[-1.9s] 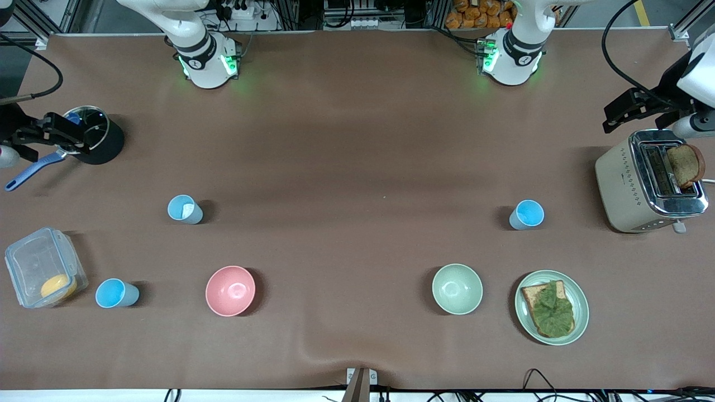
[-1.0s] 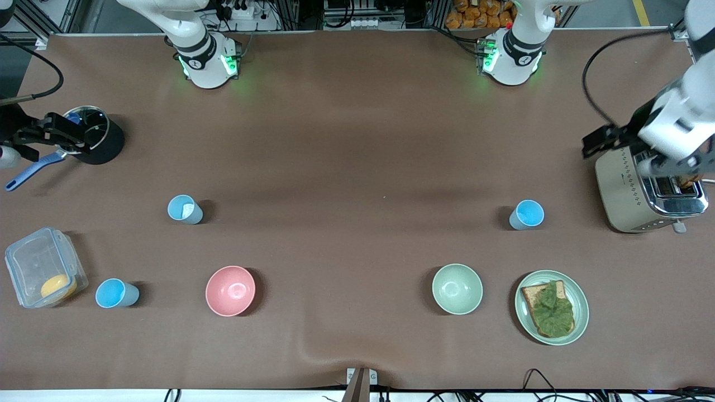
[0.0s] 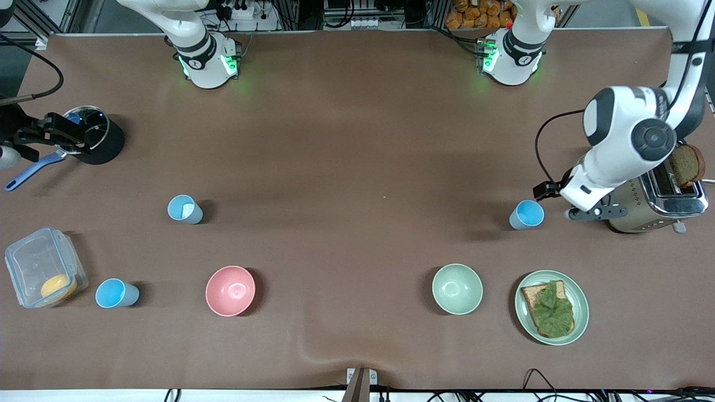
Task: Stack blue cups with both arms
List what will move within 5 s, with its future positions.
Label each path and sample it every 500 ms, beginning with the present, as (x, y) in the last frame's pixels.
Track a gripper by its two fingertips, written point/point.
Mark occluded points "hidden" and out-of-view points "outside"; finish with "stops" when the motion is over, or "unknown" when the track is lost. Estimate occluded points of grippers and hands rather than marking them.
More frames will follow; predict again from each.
robot's left gripper: (539, 199)/(572, 197) (527, 211)/(558, 209) (525, 215)/(556, 212) (525, 215)/(551, 213) (529, 216)/(545, 214) (535, 216)/(536, 216) (536, 220)/(537, 220) (529, 221)/(530, 221) stops
robot's right gripper: (40, 157)/(87, 150) (39, 157)/(86, 151) (44, 158)/(92, 150) (44, 157)/(92, 150) (53, 157)/(100, 148) (62, 157)/(109, 147) (63, 157)/(111, 147) (61, 157)/(108, 148) (36, 157)/(83, 152) (46, 160)/(91, 156) (79, 189)/(117, 185)

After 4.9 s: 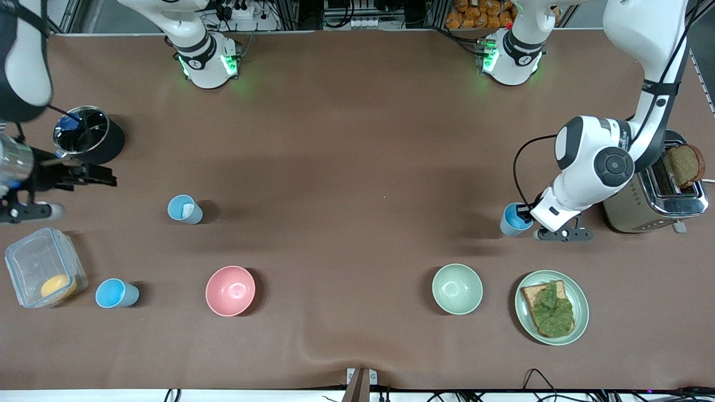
bright blue cup: (516, 220) (512, 220) (504, 219) (497, 216) (496, 216) (496, 216) (496, 216) (496, 216) (494, 218) (475, 215) (456, 213)
pale blue cup: (185, 210) (185, 210) (185, 210) (186, 209) (188, 208) (189, 207) (189, 207) (192, 206) (206, 203) (263, 195) (320, 187)
robot's left gripper: (527, 221)/(528, 221) (525, 221)/(526, 221) (513, 219)/(513, 219) (507, 217)/(508, 217) (506, 217)/(507, 217) (506, 217)/(507, 217) (506, 217)/(507, 217) (506, 217)/(507, 217) (507, 219)/(508, 219) (498, 218)/(499, 218) (468, 213)/(469, 213)
robot's right gripper: (75, 186)/(114, 182) (108, 203)/(143, 199) (133, 212)/(165, 209) (138, 220)/(167, 215) (143, 217)/(172, 212) (144, 212)/(173, 206) (151, 215)/(179, 210) (166, 212)/(179, 209) (187, 206)/(188, 206) (236, 199)/(237, 199) (307, 185)/(308, 185)

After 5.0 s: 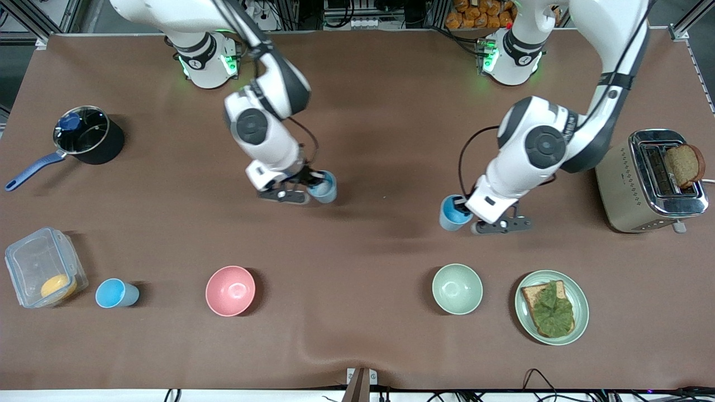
bright blue cup: (455, 213) (429, 209) (404, 205) (381, 198) (361, 187) (347, 182) stops
pale blue cup: (323, 186) (333, 187) (344, 187) stops
robot's left gripper: (466, 213)/(467, 213) (446, 213)/(447, 213) (420, 208)/(421, 208) (373, 183)/(374, 183) (362, 176)/(363, 175) (359, 177)/(360, 177) (352, 183)/(364, 180) (382, 204)/(416, 194) (495, 194)/(536, 183) (555, 172)/(599, 168) (575, 160)/(621, 156)
robot's right gripper: (310, 185)/(311, 185) (339, 183)/(341, 183) (314, 181)/(338, 186) (215, 177)/(249, 180) (93, 162)/(135, 157) (75, 161)/(119, 156) (61, 160)/(107, 156) (46, 161)/(93, 157) (47, 162)/(95, 157) (42, 164)/(89, 158) (39, 164)/(86, 158)

